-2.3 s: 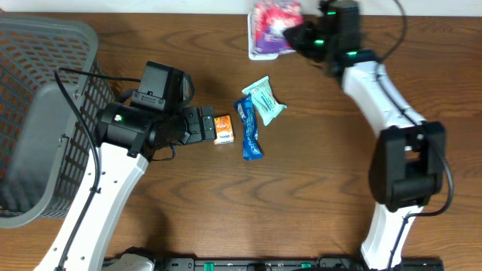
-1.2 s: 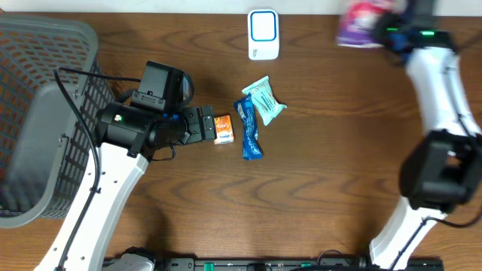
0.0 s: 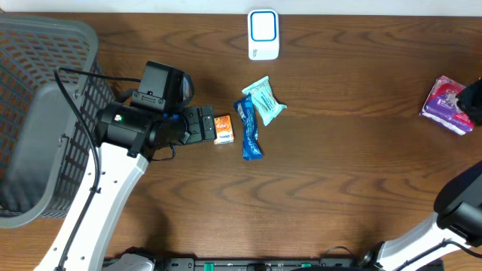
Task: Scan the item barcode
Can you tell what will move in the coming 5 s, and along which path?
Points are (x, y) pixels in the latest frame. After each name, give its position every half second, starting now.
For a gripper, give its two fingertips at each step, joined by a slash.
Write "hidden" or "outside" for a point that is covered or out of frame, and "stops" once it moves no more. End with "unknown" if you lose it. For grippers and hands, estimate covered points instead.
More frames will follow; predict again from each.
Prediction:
purple and red packet: (450, 105) (450, 105) (456, 87) (456, 88) (459, 89) (461, 89) stops
robot's right gripper: (465, 108)/(471, 114) (449, 125)/(456, 134) (458, 103)/(464, 108) (457, 86)/(463, 91) (426, 76)/(427, 77) (438, 99)/(438, 99) (432, 78)/(446, 83) (308, 75)/(330, 81) (259, 101)/(282, 101) (266, 104)/(266, 104) (266, 95)/(266, 95)

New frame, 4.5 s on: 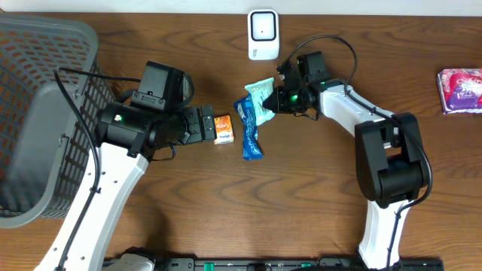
mint green wipes packet: (262, 101) (261, 96) (261, 93) (276, 74) (271, 59) (264, 40) (278, 16) (330, 36) (411, 75) (420, 97) (420, 96)
robot's right gripper: (266, 104)/(266, 104) (266, 95)/(266, 95) (265, 92)/(265, 92) (279, 73)/(279, 73) (269, 58)/(269, 58) (265, 41)/(265, 41) (273, 23)/(273, 23) (331, 40)/(331, 40) (421, 65)/(442, 82) (350, 72)/(368, 87) (265, 105)/(293, 113)

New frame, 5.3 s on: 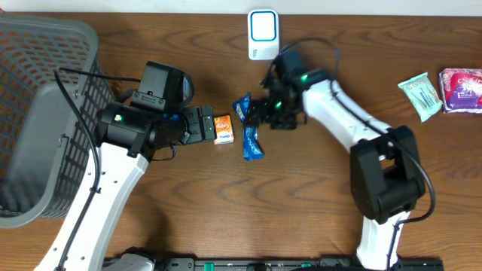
blue Oreo pack: (249, 127) (249, 127) (265, 125) (292, 125) (319, 124) (329, 132) (331, 132) (331, 132) (331, 132) (317, 134) (316, 133)
robot's right gripper: (244, 125)/(268, 127) (243, 134)/(260, 136) (250, 131)/(253, 131) (254, 143)/(254, 143) (330, 123)/(330, 123) (318, 132)/(329, 133) (309, 118)/(336, 116) (321, 122)/(348, 124) (325, 130)/(338, 136) (313, 138)/(313, 138) (331, 129)/(331, 129)

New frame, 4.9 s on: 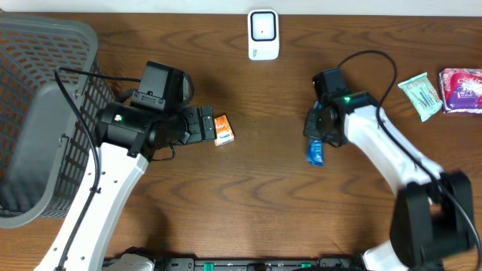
mint green wipes packet: (420, 96) (420, 96) (420, 96) (420, 96) (420, 96) (420, 96) (420, 96) (420, 96) (420, 96) (424, 99) (430, 104)
blue Oreo pack: (316, 133) hidden (319, 134) (319, 134) (316, 134) (300, 114) (281, 81) (262, 38) (275, 33) (342, 52) (413, 84)
robot's right gripper: (317, 133)/(317, 133) (347, 128)/(347, 128) (293, 116)/(324, 118) (315, 107)/(347, 113) (311, 129)/(327, 134) (302, 136)/(302, 136) (275, 75)/(275, 75) (263, 25)/(263, 25) (261, 22)/(261, 22) (382, 48)/(382, 48) (408, 55)/(436, 76)

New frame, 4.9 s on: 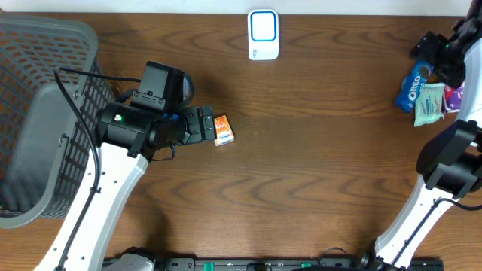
small orange tissue pack: (222, 130) (222, 130) (222, 130) (222, 130) (218, 132) (238, 112) (251, 98) (258, 77) (297, 29) hidden hidden
robot's right gripper: (412, 55)/(439, 76) (326, 62)/(354, 75) (242, 109)/(267, 110) (223, 126)/(237, 129) (219, 137)/(223, 138) (235, 122)/(235, 122) (254, 102)/(254, 102) (261, 82)/(261, 82) (301, 31)/(301, 31) (282, 18)/(282, 18) (287, 24)/(287, 24)

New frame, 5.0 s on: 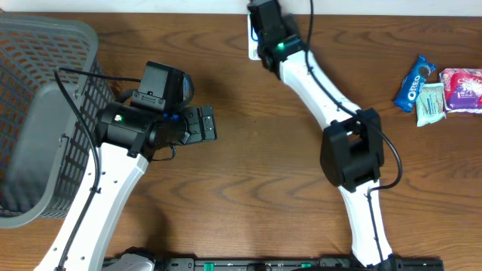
small orange tissue pack: hidden hidden hidden (415, 78) hidden (401, 74) stops
robot's right gripper: (287, 24)/(287, 24) (399, 61)/(399, 61) (417, 80)/(445, 86) (419, 73)/(456, 89) (387, 84)/(431, 104) (366, 149)/(413, 165) (366, 154)/(413, 169) (357, 145)/(402, 153) (346, 154)/(387, 154) (345, 152)/(385, 147) (344, 153)/(383, 149)

